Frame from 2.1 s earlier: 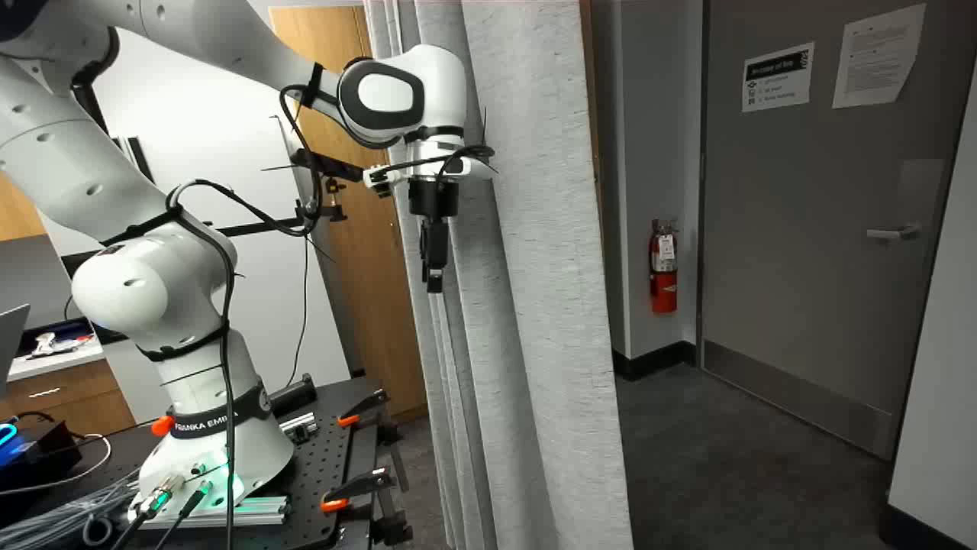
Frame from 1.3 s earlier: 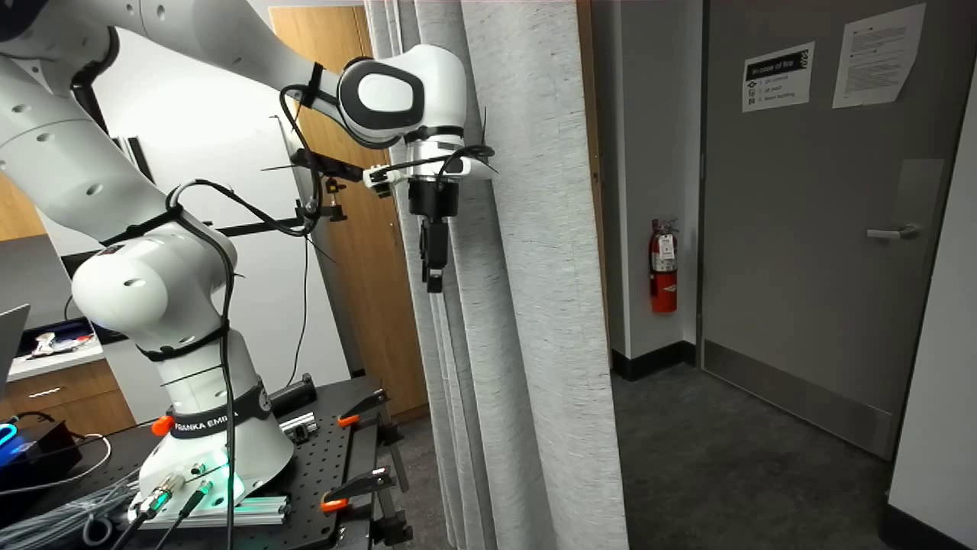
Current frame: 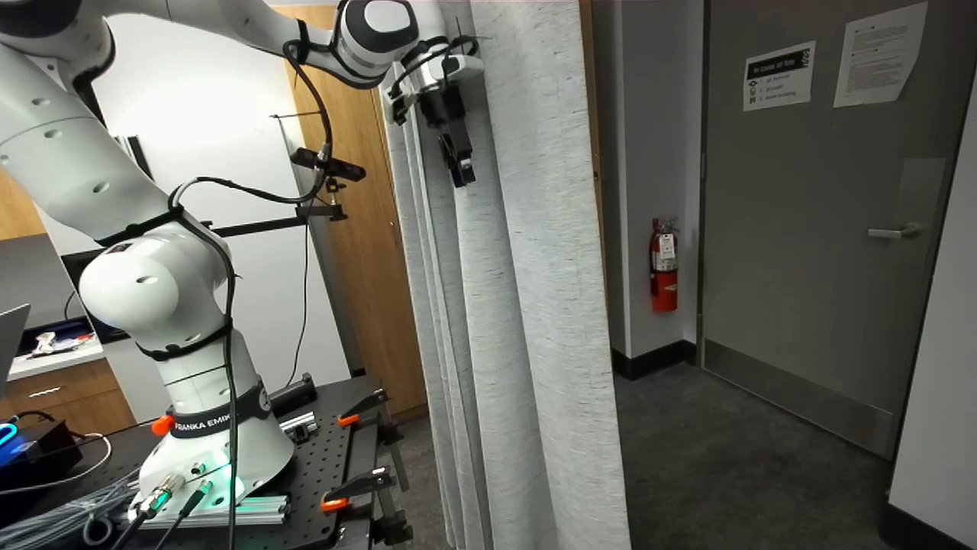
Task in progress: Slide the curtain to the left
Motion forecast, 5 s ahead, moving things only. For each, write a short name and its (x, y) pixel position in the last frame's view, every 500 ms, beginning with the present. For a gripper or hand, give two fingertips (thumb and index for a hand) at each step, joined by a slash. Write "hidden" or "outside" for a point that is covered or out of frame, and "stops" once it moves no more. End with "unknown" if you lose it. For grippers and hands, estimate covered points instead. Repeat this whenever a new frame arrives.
gripper: (470, 182)/(462, 187) (469, 190)/(462, 194) (469, 190)/(464, 194) (471, 189)/(475, 191) (471, 187)/(476, 190) (493, 169)/(495, 172) (515, 139)/(513, 141) (520, 100)/(511, 113) (540, 99)/(510, 120) (543, 105)/(509, 126) (562, 85)/(521, 112)

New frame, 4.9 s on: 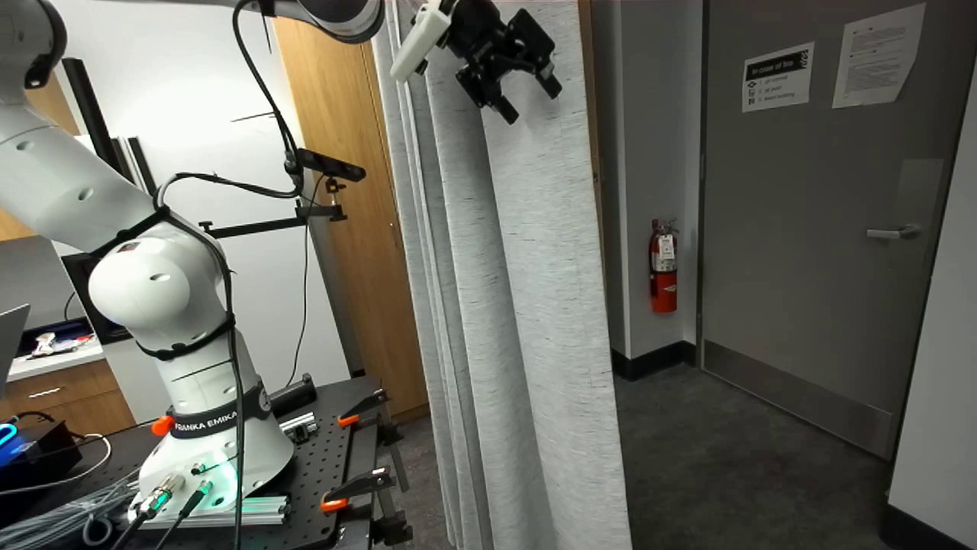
light grey curtain: (504, 269) (508, 269) (511, 270) (511, 272) (510, 275) (511, 277) (502, 280) (483, 284) (461, 286) (442, 286) (432, 283)
white VR controller: hidden hidden hidden hidden hidden hidden hidden (5, 249) (4, 263) (6, 272) (14, 271)
human hand: outside outside outside outside outside outside outside (15, 252)/(24, 249) (9, 270)/(17, 267) (8, 280)/(17, 277) (18, 278)/(33, 276)
gripper: (556, 93)/(517, 119) (581, 59)/(536, 91) (589, 53)/(540, 89) (582, 68)/(548, 93) (569, 80)/(563, 84) (561, 66)/(559, 67) (535, 87)/(535, 88) (500, 94)/(499, 95) (469, 107)/(469, 108) (446, 111)/(445, 111) (432, 109)/(432, 109)

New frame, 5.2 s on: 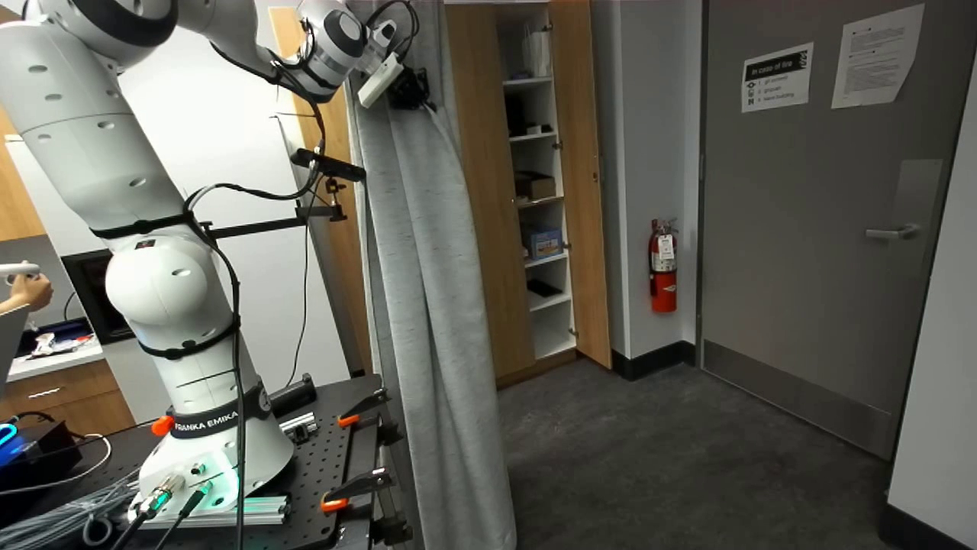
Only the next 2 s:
light grey curtain: (427, 281) (446, 283) (450, 283) stops
gripper: (435, 109)/(434, 109) (458, 109)/(458, 110) (472, 103)/(471, 104) stops

